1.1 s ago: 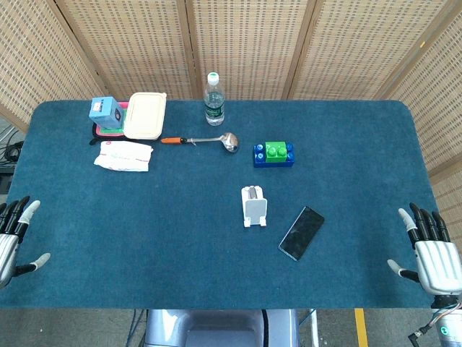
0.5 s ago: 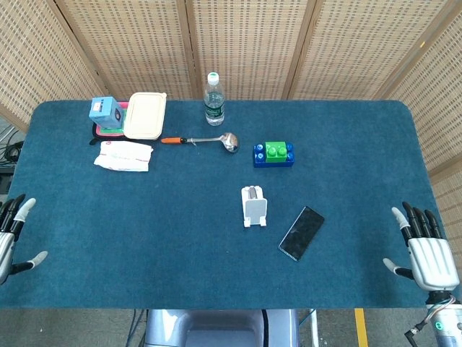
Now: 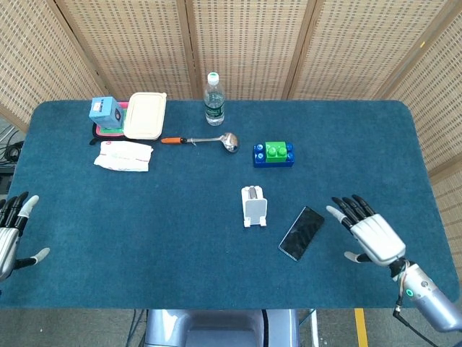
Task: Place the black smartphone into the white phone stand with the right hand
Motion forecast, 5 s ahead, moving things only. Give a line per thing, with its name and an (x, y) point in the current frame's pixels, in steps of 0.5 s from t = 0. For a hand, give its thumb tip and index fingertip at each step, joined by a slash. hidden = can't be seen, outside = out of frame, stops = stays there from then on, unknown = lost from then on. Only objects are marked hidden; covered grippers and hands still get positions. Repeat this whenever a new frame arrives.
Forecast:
black smartphone: (302, 233) (302, 233) (302, 233) (302, 234) (302, 235) (301, 237) (304, 237) (306, 213) (283, 185) (261, 190) (267, 197)
left robot hand: (48, 249)/(38, 197) (51, 245)/(40, 193) (52, 243)/(42, 191) (52, 241)/(42, 190) (53, 241)/(43, 190) (54, 242)/(44, 191) (54, 243)/(45, 192) (54, 243)/(45, 192) (55, 244)/(46, 192) stops
right robot hand: (346, 254)/(328, 207) (325, 249)/(296, 219) (321, 247)/(294, 225) (316, 245)/(290, 224) (313, 244)/(290, 225) (312, 246)/(289, 227) (315, 246)/(292, 227) (318, 224)/(295, 207) (292, 197)/(266, 188) (274, 192)/(245, 202) (282, 199)/(251, 202)

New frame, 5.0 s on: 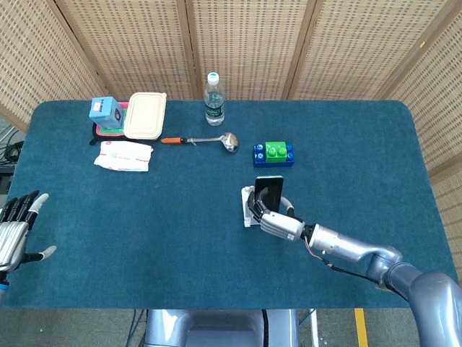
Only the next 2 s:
black smartphone: (267, 197) (263, 203) (261, 206) stops
right robot hand: (282, 199)/(251, 202) (277, 203)/(246, 210) (274, 207)/(244, 213) (278, 206)/(230, 213) (318, 194)/(287, 181)

